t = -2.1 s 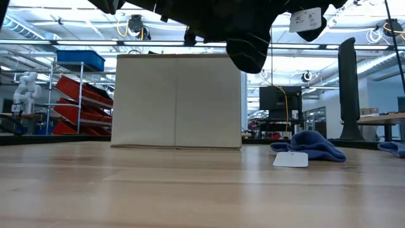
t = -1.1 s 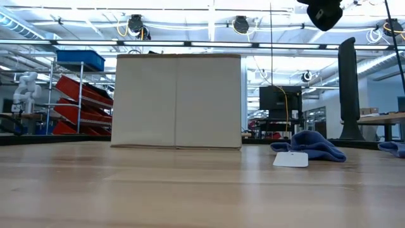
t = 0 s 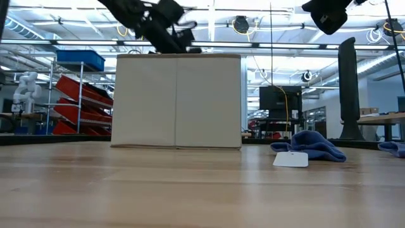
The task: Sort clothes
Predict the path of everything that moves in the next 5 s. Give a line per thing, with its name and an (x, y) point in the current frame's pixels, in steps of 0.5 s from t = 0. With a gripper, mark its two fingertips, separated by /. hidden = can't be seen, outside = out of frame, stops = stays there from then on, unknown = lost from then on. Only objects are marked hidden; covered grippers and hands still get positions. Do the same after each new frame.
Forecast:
blue sock: (397, 149) (397, 149) (397, 149) (397, 149) (397, 149) (397, 149) (397, 149) (397, 149) (401, 145) (395, 138) (343, 106)
robot's left gripper: (194, 69)/(195, 69) (188, 100)/(188, 100) (189, 74)/(195, 75) (181, 37)/(190, 34) (178, 1)/outside outside outside outside outside outside outside
robot's right gripper: outside/(304, 6) outside/(304, 11) outside/(305, 13) (332, 35)/(325, 48) (351, 68)/(349, 78) (366, 92)/(367, 98) (383, 106)/(384, 109) outside outside outside (340, 89)/(340, 89)

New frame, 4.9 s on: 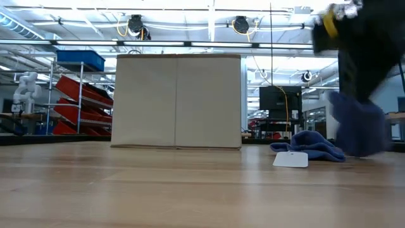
blue sock: (359, 125) (277, 30) (246, 1) hidden hidden hidden hidden (182, 21) hidden hidden hidden
robot's left gripper: outside outside outside outside outside outside outside outside (181, 43)/(182, 43) (174, 70)/(179, 67) (177, 38)/(184, 31)
robot's right gripper: (363, 114)/(363, 114) outside outside outside outside outside outside outside/(301, 7) stops

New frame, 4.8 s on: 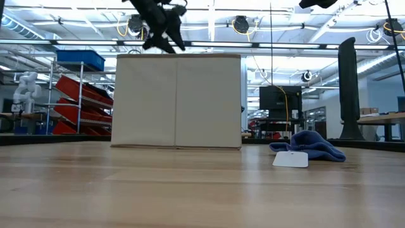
blue sock with white tag: (308, 148) (308, 148) (308, 148) (307, 149) (307, 150) (302, 130) (291, 81) (288, 64) (285, 48) (285, 36) (290, 34)
robot's left gripper: (175, 53)/(182, 47) (187, 18)/(192, 9) outside outside outside outside outside (249, 1)/outside outside outside (284, 7)/(278, 27)
robot's right gripper: outside/(302, 5) outside/(305, 11) (329, 57)/(317, 62) (324, 120)/(309, 116) (321, 162)/(311, 156) (332, 167)/(331, 166) (306, 86)/(305, 86) (293, 33)/(293, 33) (293, 33)/(293, 33) (297, 30)/(297, 30) (304, 26)/(304, 26)

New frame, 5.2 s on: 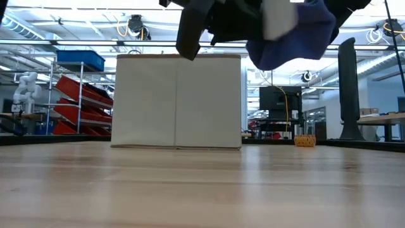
blue sock with white tag: (291, 32) (290, 25) (286, 6) hidden hidden hidden hidden hidden hidden hidden hidden
robot's left gripper: (285, 7)/(281, 25) (287, 6)/(287, 7) outside/(283, 1) outside (185, 35)/(185, 35) (185, 97)/(185, 97) (182, 93)/(187, 91) (176, 57)/(184, 52) (160, 38)/(166, 31) (143, 15)/(145, 3) (131, 25)/(130, 11)
robot's right gripper: (302, 20)/(301, 21) (300, 11)/(298, 15) (312, 6)/(301, 23) outside/(306, 15) outside/(307, 15) (318, 1)/(308, 17) outside/(313, 16) outside/(314, 16) outside/(304, 0) outside outside

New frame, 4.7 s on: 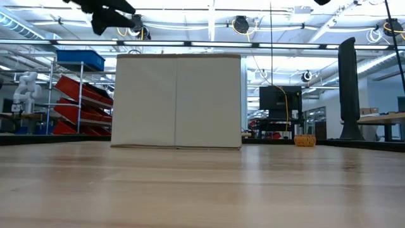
robot's left gripper: (135, 19)/(135, 6) (128, 26)/(125, 13) (119, 34)/(116, 20) (113, 42)/(110, 27) (112, 45)/(107, 30) (113, 32)/(106, 16) (111, 29)/(102, 12) (111, 28)/(102, 13) (109, 60)/(101, 48) (112, 74)/(109, 66) (112, 73)/(109, 67)
robot's right gripper: outside outside outside/(317, 12) (337, 19)/(328, 34) (367, 1)/(349, 17) (360, 24)/(343, 37) (331, 49)/(321, 58) (326, 74)/(317, 81) (325, 75)/(317, 82) (322, 78)/(314, 83) (322, 78)/(314, 83)

